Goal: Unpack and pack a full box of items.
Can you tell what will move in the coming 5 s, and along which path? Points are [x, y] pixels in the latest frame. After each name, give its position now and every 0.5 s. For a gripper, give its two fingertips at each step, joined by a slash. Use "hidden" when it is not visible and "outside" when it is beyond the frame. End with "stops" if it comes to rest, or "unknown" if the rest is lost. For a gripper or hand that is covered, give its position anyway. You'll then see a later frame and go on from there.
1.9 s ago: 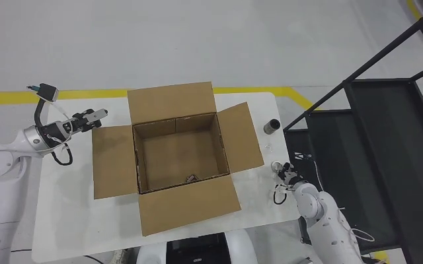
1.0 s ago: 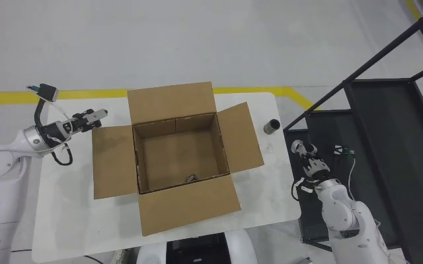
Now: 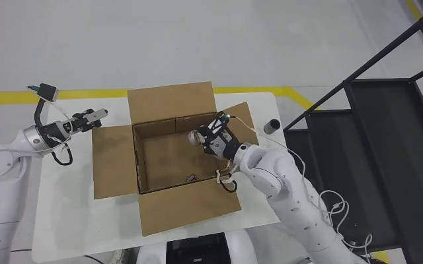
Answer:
silver metal ring: [195, 137] [186, 150] hidden hidden hidden [186, 154] stops
dark metal tube: [272, 127] [272, 127] [272, 127] [272, 127] [272, 127] [272, 127] [272, 127] [272, 127] [273, 125] [277, 119] [279, 110]
robot's right gripper: [197, 134]/[198, 133] [189, 146]/[189, 145] [178, 148]/[179, 147] [167, 165]/[182, 138] [221, 138]/[250, 109] [264, 122]/[292, 119] [258, 125]/[288, 124] [257, 122]/[286, 122] [258, 122]/[282, 122] [272, 113]/[284, 114] [284, 98]/[298, 97]

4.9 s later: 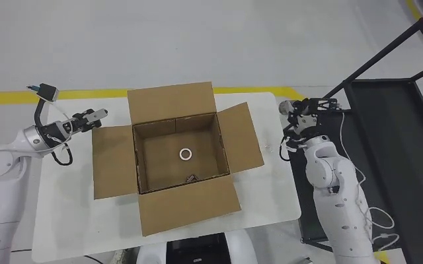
silver metal ring: [186, 154] [186, 154] hidden hidden hidden hidden hidden hidden [193, 162] stops
dark metal tube: [290, 107] [237, 120] [196, 144] [188, 149] hidden [186, 149] stops
robot's left gripper: [102, 115]/[105, 112] [102, 115]/[105, 112] [102, 115]/[105, 112] [102, 115]/[105, 112] [102, 115]/[105, 112] [102, 115]/[105, 112] [102, 115]/[105, 112] [102, 115]/[105, 112] [103, 116]/[107, 113] [77, 124]/[89, 120] [78, 127]/[90, 123]
robot's right gripper: [286, 101]/[300, 101] [229, 120]/[243, 109] [176, 148]/[187, 136] [174, 148]/[185, 136] [175, 155]/[185, 144] [173, 142]/[183, 133] [171, 144]/[185, 130] [163, 151]/[190, 122] [166, 170]/[189, 132] [211, 168]/[216, 141] [220, 169]/[223, 142]

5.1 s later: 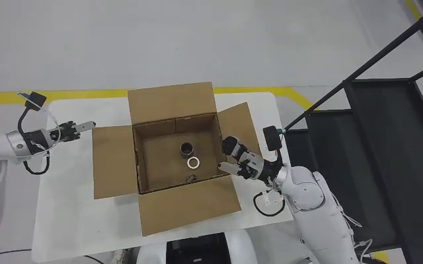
robot's left gripper: [81, 128]/[93, 124] [70, 137]/[84, 130] [87, 145]/[104, 135] [75, 144]/[91, 131] [96, 137]/[109, 129] [118, 128]/[128, 128] [132, 129]/[148, 133] [137, 130]/[155, 141] [129, 120]/[150, 137] [131, 116]/[152, 137] [114, 92]/[129, 105]
robot's right gripper: [220, 169]/[223, 142] [277, 136]/[263, 124] [273, 128]/[266, 130] [262, 132]/[252, 134] [257, 139]/[243, 139] [233, 156]/[220, 157] [218, 163]/[211, 163] [211, 168]/[207, 166] [209, 169]/[206, 167] [209, 169]/[206, 166] [226, 166]/[205, 163]

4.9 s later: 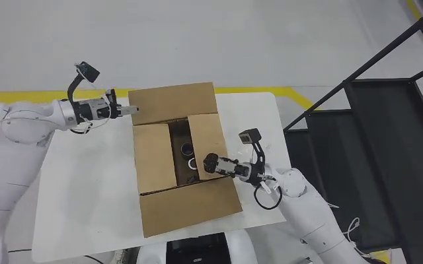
robot's left gripper: [120, 97]/[138, 111] [103, 77]/[123, 116] [97, 72]/[130, 117] [98, 72]/[130, 117] [103, 90]/[125, 128] [112, 112]/[115, 125] [113, 112]/[115, 124] [117, 116]/[107, 119] [114, 116]/[111, 118] [108, 110]/[106, 114] [108, 109]/[109, 114]
robot's right gripper: [219, 165]/[204, 162] [245, 169]/[214, 173] [246, 163]/[216, 170] [246, 163]/[216, 170] [246, 163]/[216, 170] [246, 163]/[216, 170] [246, 163]/[216, 170] [246, 163]/[216, 170] [243, 158]/[219, 167] [256, 161]/[246, 170] [238, 192]/[234, 208]

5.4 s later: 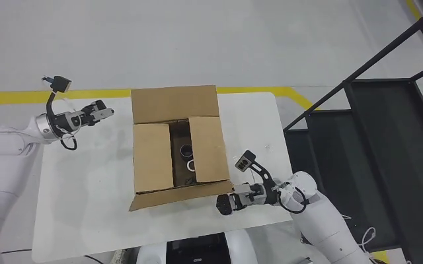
brown cardboard box: [179, 147] [179, 143] [178, 141] [178, 141] [178, 141] [181, 144] [184, 148] [187, 150] stops
robot's left gripper: [109, 107]/[112, 112] [110, 109]/[114, 115] [107, 101]/[110, 106] [121, 93]/[127, 98] [132, 88]/[138, 91] [143, 85]/[141, 84] [154, 114]/[148, 121] [148, 137]/[145, 140] [144, 112]/[122, 108] [154, 111]/[145, 108] [152, 128]/[150, 123]
robot's right gripper: [236, 189]/[217, 207] [223, 158]/[203, 180] [213, 157]/[201, 176] [215, 161]/[202, 174] [220, 159]/[209, 171] [221, 158]/[209, 171] [216, 158]/[207, 171] [215, 158]/[208, 169] [220, 160]/[213, 168] [221, 162]/[218, 168] [224, 159]/[223, 164]

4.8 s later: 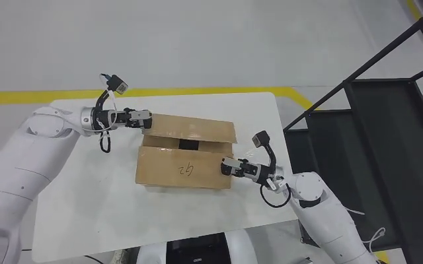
robot's left gripper: [155, 119]/[149, 114] [157, 135]/[156, 130] [155, 141]/[156, 135] [148, 146]/[151, 141] [152, 141]/[152, 137] [157, 147]/[161, 144] stops
robot's right gripper: [225, 160]/[222, 165] [220, 160]/[223, 164] [221, 156]/[223, 161] [226, 152]/[227, 157] [241, 153]/[237, 155] [243, 155]/[238, 157] [244, 156]/[237, 157] [244, 156]/[237, 157] [255, 141]/[263, 144] [255, 152]/[273, 142] [258, 153]/[277, 137]

